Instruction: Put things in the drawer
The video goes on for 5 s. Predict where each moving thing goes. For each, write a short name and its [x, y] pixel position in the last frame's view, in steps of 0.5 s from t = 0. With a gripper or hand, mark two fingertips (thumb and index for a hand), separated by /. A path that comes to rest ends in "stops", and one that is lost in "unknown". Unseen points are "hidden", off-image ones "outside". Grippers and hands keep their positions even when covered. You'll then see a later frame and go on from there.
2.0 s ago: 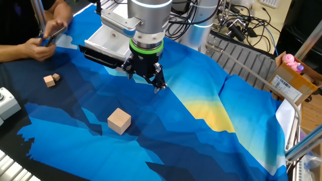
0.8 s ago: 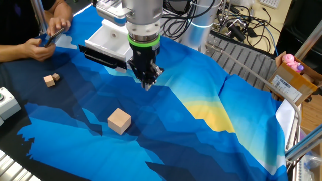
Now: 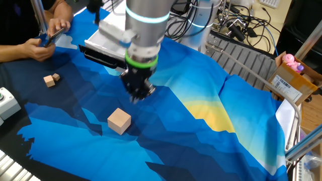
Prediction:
large wooden cube: [119, 121] [119, 121] [119, 121] [119, 121] [118, 121] [118, 119] [118, 106] [118, 79] [118, 53] hidden hidden
black smartphone: [55, 37] [55, 37] [55, 37] [55, 37] [55, 37] [54, 36] [58, 38] [65, 42] [69, 43] stops
human hand on the left: [41, 41]/[54, 46] [41, 41]/[54, 46] [41, 41]/[54, 46] [41, 41]/[54, 46] [41, 41]/[54, 46] [40, 38]/[53, 44] [46, 36]/[56, 48] [58, 44]/[65, 58] [88, 78]/[92, 91] [75, 66]/[80, 80] [63, 54]/[69, 68]
human hand on the right: [49, 35]/[53, 33] [48, 35]/[55, 30] [49, 35]/[55, 30] [49, 35]/[55, 32] [49, 35]/[55, 32] [50, 33]/[57, 35] [55, 31]/[58, 50] [61, 32]/[57, 49] [73, 35]/[54, 48] [72, 34]/[55, 48] [70, 33]/[55, 48]
gripper: [133, 104]/[133, 104] [129, 117]/[122, 112] [125, 122]/[109, 110] [129, 126]/[108, 111] [127, 123]/[110, 113] [125, 122]/[113, 114] [124, 102]/[110, 94] [126, 71]/[111, 65] [124, 58]/[108, 51] [123, 60]/[108, 52] [121, 60]/[112, 55]

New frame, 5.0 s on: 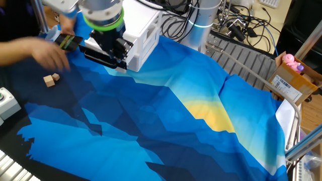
large wooden cube: hidden hidden hidden hidden [110, 172] [111, 161] stops
black smartphone: [68, 42] [67, 42] [67, 42] [65, 42] [66, 42] [65, 42] hidden [58, 36] stops
human hand on the left: [63, 54]/[69, 68] [44, 52]/[46, 59] [46, 61]/[47, 66] [44, 61]/[45, 66] [44, 62]/[46, 67] [44, 62]/[46, 67] [43, 59]/[45, 65] [40, 42]/[47, 51] [49, 36]/[55, 46] [47, 39]/[56, 47] [40, 40]/[50, 44]
human hand on the right: [70, 33]/[55, 48] [69, 32]/[53, 49] [70, 33]/[53, 49] [70, 33]/[52, 49] [70, 33]/[52, 49] [70, 33]/[52, 49] outside [60, 29]/[55, 44] outside outside [60, 29]/[53, 47]
gripper: [121, 60]/[112, 55] [116, 58]/[116, 58] [116, 58]/[116, 58] [116, 58]/[116, 58] [116, 58]/[116, 58] [119, 63]/[115, 60] [123, 90]/[113, 83] [123, 112]/[114, 105] [124, 124]/[110, 114] [125, 123]/[111, 112] [125, 123]/[112, 111]

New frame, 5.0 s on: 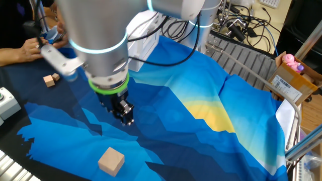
large wooden cube: [111, 161] [111, 161] [132, 134] stops
human hand on the left: [40, 40]/[50, 44] [42, 39]/[51, 44] [42, 39]/[49, 45] [42, 39]/[51, 44] [43, 41]/[51, 47] [51, 37]/[52, 44] [45, 38]/[51, 44] [43, 38]/[51, 46] stops
gripper: [124, 124]/[111, 112] [124, 125]/[111, 112] [124, 124]/[111, 112] [124, 124]/[110, 113] [127, 125]/[113, 114] [137, 133]/[118, 121] [141, 138]/[122, 126] [142, 136]/[123, 125] [144, 137]/[122, 123] [143, 137]/[122, 127] [144, 138]/[124, 129]

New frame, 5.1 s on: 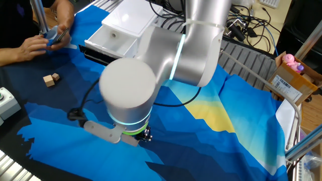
large wooden cube: [132, 134] [132, 126] [130, 114] [122, 94] [116, 77] [117, 76] [116, 71] [109, 48] [113, 36] [118, 38] [115, 43]
black smartphone: [60, 36] [60, 36] [59, 37] [60, 39] [60, 40] hidden [62, 38] [71, 30] [86, 17] [94, 21] [95, 22]
human hand on the left: [43, 36]/[49, 41] [43, 38]/[49, 44] [43, 40]/[50, 46] [43, 40]/[51, 38] [43, 39]/[53, 32] [45, 40]/[55, 34] [48, 40]/[52, 45] [50, 46]/[54, 52] [49, 46]/[56, 53] [49, 46]/[56, 53] [49, 46]/[53, 55]
human hand on the right: [60, 28]/[52, 48] [60, 29]/[52, 48] [60, 29]/[52, 48] [61, 30]/[53, 48] [61, 30]/[54, 48] outside [63, 29]/[54, 48] [69, 25]/[64, 40] [82, 14]/[84, 22] [91, 3]/[97, 5] [80, 14]/[82, 21]
gripper: [144, 138]/[124, 130] [141, 131]/[127, 124] [137, 111]/[122, 104] [126, 82]/[110, 75] [123, 78]/[107, 71] [122, 78]/[109, 70] [121, 75]/[110, 64] [113, 48]/[102, 37] [119, 38]/[106, 29] [125, 39]/[112, 32] [123, 44]/[109, 36]

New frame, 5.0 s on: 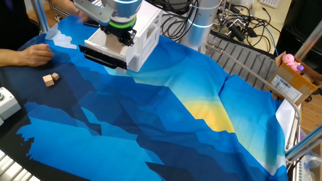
large wooden cube: [115, 43] [116, 46] [116, 48] [116, 48] [116, 48] [119, 45] [123, 40] [125, 38] [125, 38] [125, 38] hidden
white drawer with black handle: [110, 47] [110, 47] [110, 47] [110, 47] [110, 47] [113, 44] [118, 39] [120, 37] [120, 37] [122, 35] [129, 30]
human hand on the right: [80, 14]/[82, 21] [75, 23]/[72, 33] outside outside [64, 24]/[67, 32] outside outside outside [107, 10]/[114, 6] outside outside
gripper: [123, 44]/[109, 36] [123, 45]/[110, 36] [124, 47]/[107, 36] [109, 67]/[97, 60] [103, 72]/[103, 71] [111, 61]/[111, 61] [116, 56]/[116, 56] [114, 57]/[114, 57] [115, 57]/[115, 57] [118, 54]/[118, 54] [125, 46]/[125, 46]

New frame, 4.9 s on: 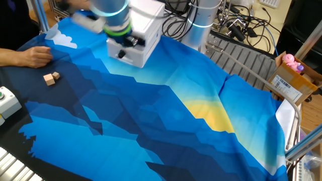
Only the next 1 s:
gripper: [125, 45]/[125, 45] [119, 53]/[119, 53] [116, 61]/[116, 61]

